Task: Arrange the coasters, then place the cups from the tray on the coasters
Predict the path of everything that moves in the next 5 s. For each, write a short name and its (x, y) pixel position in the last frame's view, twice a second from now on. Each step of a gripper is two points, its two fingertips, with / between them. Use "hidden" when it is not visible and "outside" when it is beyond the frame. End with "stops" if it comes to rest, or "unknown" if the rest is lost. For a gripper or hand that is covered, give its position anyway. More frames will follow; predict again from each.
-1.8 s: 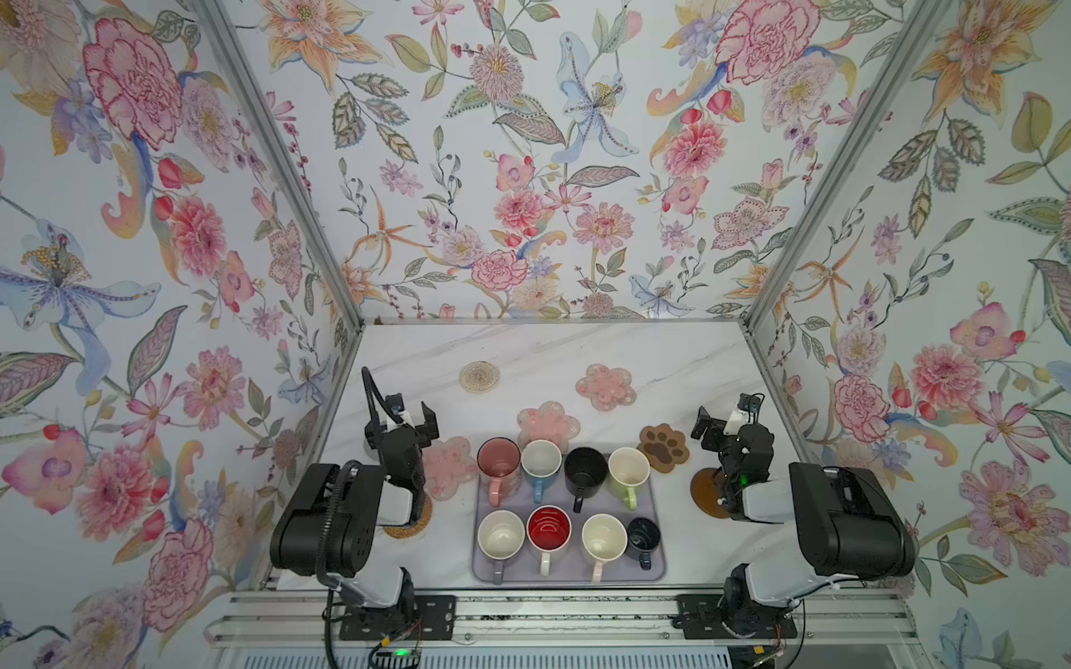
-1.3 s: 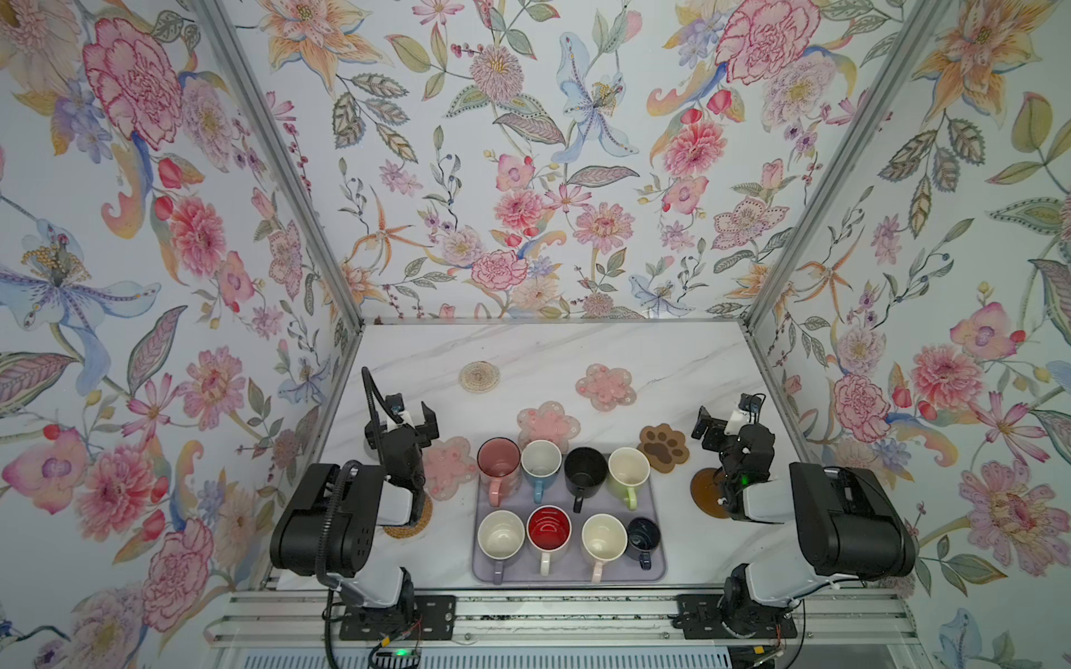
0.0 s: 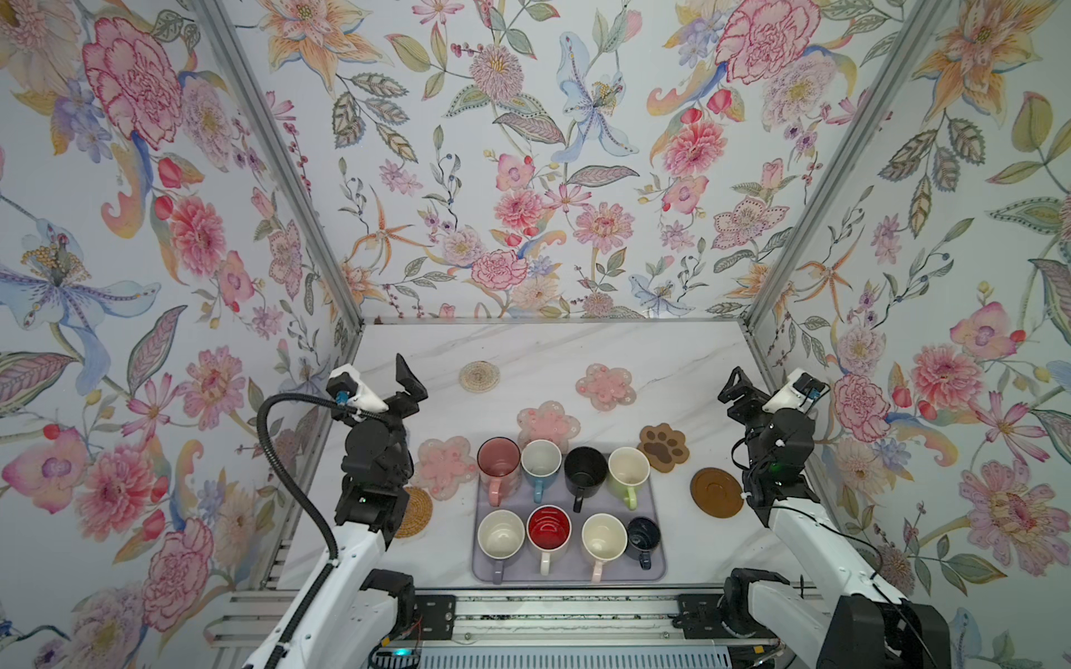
pink flower coaster: (606, 386) (606, 386) (606, 386) (605, 386) (604, 385) (603, 382) (602, 376) (601, 371) (593, 367) stops
left gripper: (343, 368)/(398, 353) (360, 400)/(412, 390) (359, 402)/(410, 392) (358, 403)/(410, 394) (358, 403)/(410, 394) (359, 403)/(410, 395) (359, 404)/(411, 396) (360, 405)/(412, 396) (363, 401)/(416, 393) (368, 399)/(421, 392) (371, 399)/(425, 392)
right gripper: (720, 398)/(738, 366) (653, 395)/(658, 370) (629, 416)/(629, 390) (616, 423)/(614, 397) (610, 419)/(607, 394) (604, 412)/(600, 387) (597, 403)/(594, 378) (591, 393)/(587, 368) (583, 389)/(581, 364) (592, 390)/(589, 362) (578, 404)/(570, 377)

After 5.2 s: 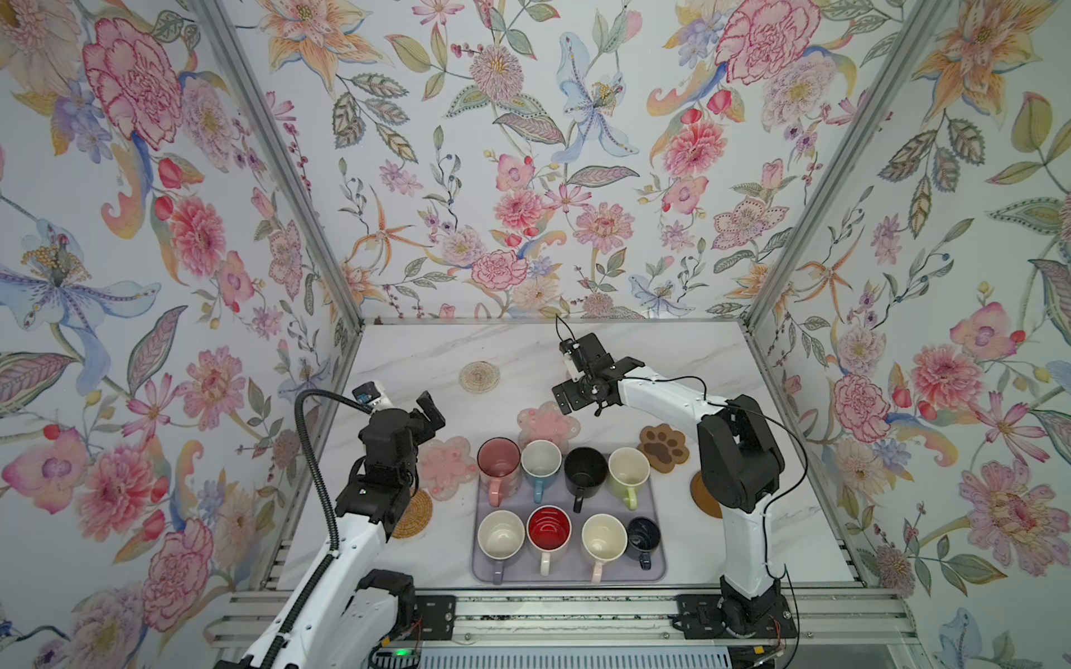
right gripper: (564, 413)/(552, 388) (557, 418)/(544, 395) (557, 423)/(544, 400) (554, 418)/(541, 396) (551, 413)/(537, 391) (550, 396)/(538, 374) (553, 389)/(542, 366) (554, 401)/(542, 377) (551, 404)/(539, 382) (545, 397)/(534, 375) (537, 388)/(528, 365)

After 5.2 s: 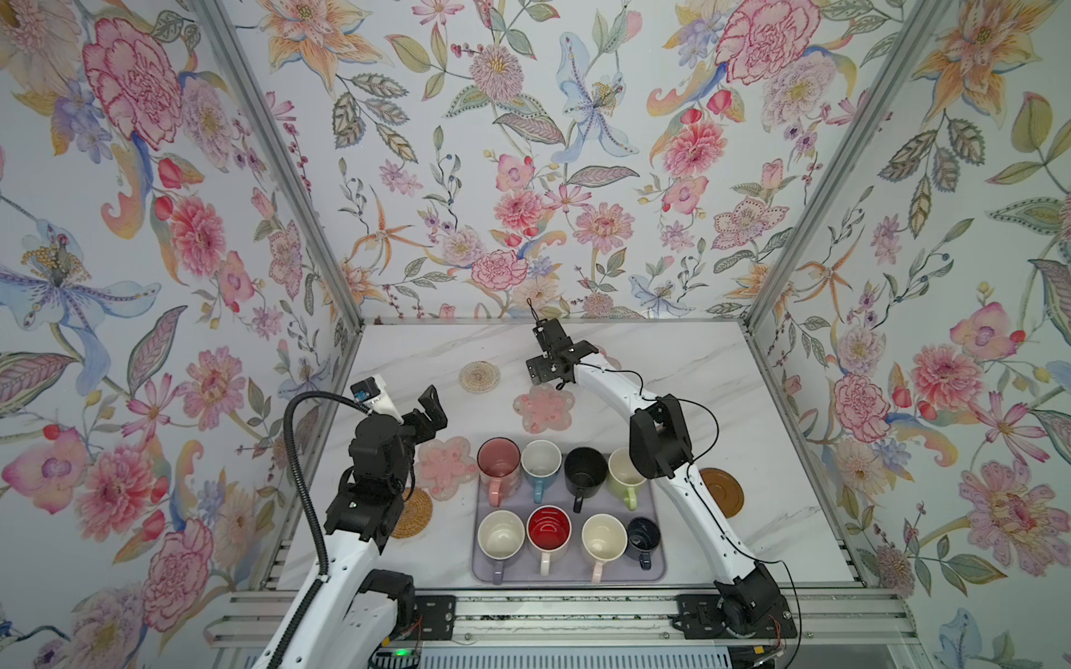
pink flower coaster: (542, 406) (542, 406) (542, 406) (542, 406) (542, 405) (541, 398) (540, 387) (539, 379) stops
right gripper: (534, 385)/(525, 361) (555, 390)/(548, 364) (576, 432)/(567, 405) (563, 442)/(552, 416) (557, 442)/(546, 416) (547, 431)/(539, 405) (536, 418)/(531, 391) (531, 407)/(527, 381) (528, 397)/(524, 372) (557, 394)/(554, 368) (606, 393)/(608, 365)

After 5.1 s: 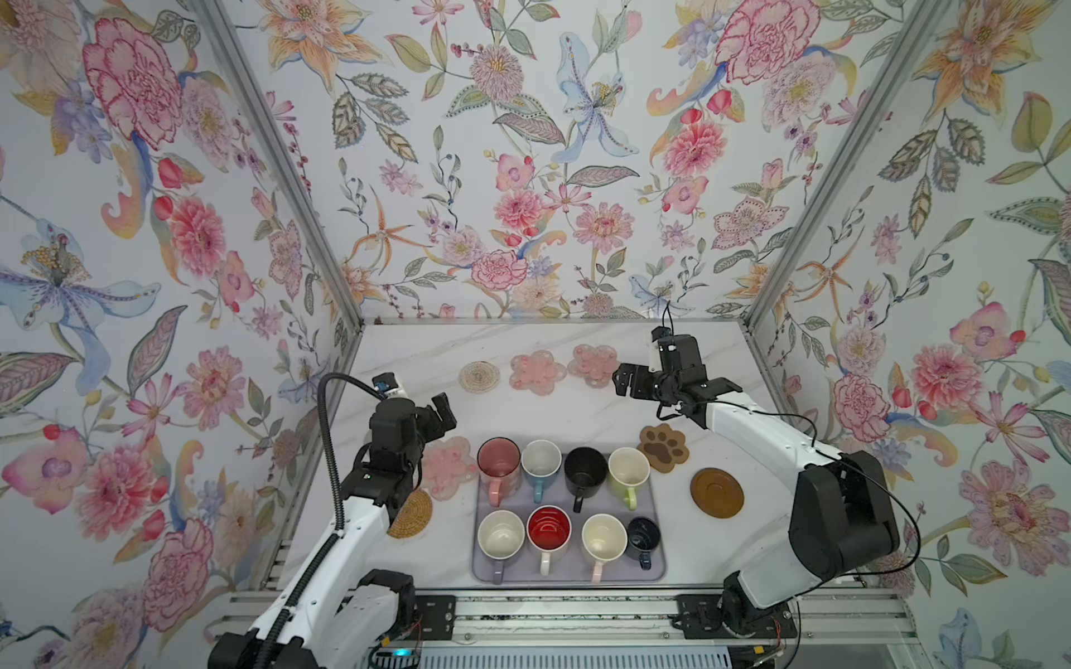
left gripper: (400, 398)/(445, 393) (415, 390)/(452, 385) (455, 373)/(476, 385) (481, 363)/(492, 384) (486, 363)/(498, 383) (492, 358)/(504, 378) (497, 350)/(509, 370) (516, 346)/(527, 368) (540, 357)/(551, 381) (548, 366)/(560, 391) (553, 366)/(564, 390)
right gripper: (616, 393)/(619, 365) (623, 390)/(626, 361) (635, 398)/(638, 370) (643, 403)/(646, 375) (644, 403)/(647, 375) (644, 403)/(648, 375) (644, 403)/(648, 375) (648, 404)/(651, 376) (655, 409)/(659, 382) (660, 415)/(665, 386) (662, 416)/(667, 387)

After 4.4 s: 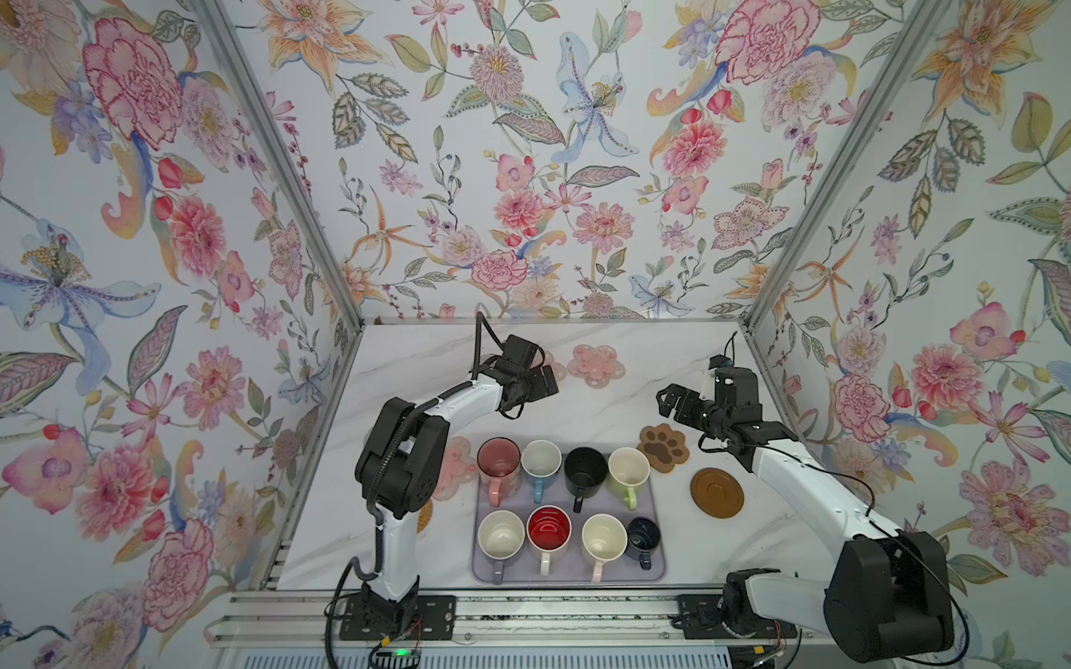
left gripper: (547, 366)/(559, 391) (552, 366)/(563, 390) (557, 365)/(568, 389) (562, 363)/(572, 387) (565, 355)/(573, 379) (545, 354)/(556, 375) (494, 373)/(514, 383) (442, 392)/(472, 391) (411, 400)/(450, 395) (399, 402)/(445, 396) (397, 403)/(444, 396)
right gripper: (659, 415)/(664, 386) (662, 415)/(667, 387) (665, 416)/(670, 388) (666, 416)/(671, 388) (666, 416)/(671, 388) (666, 423)/(671, 394) (665, 438)/(671, 410) (665, 454)/(671, 425) (662, 468)/(670, 440) (659, 477)/(671, 450) (658, 474)/(675, 450)

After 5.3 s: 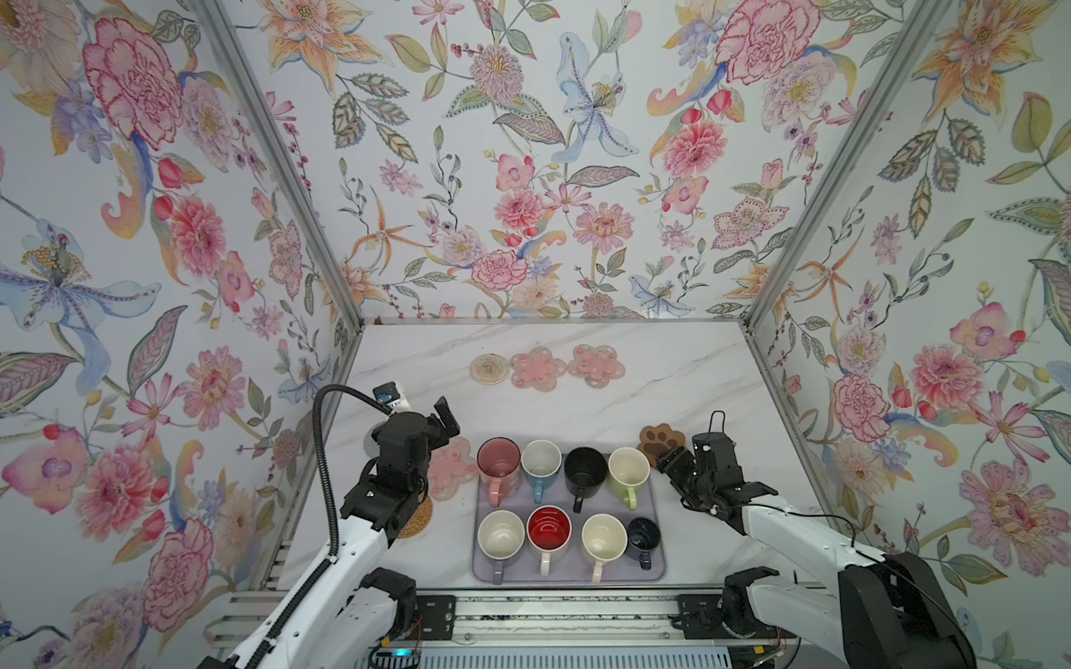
brown paw-shaped coaster: (663, 447) (661, 443) (656, 425) (656, 405) (656, 405) (656, 405) (653, 402) (647, 397) stops
right gripper: (658, 468)/(678, 447) (653, 457)/(673, 438) (644, 437)/(664, 418) (641, 411)/(661, 393) (654, 410)/(672, 392) (653, 410)/(669, 391) (645, 397)/(660, 377) (638, 388)/(647, 365) (631, 399)/(636, 373) (623, 422)/(626, 395) (625, 424)/(627, 398)

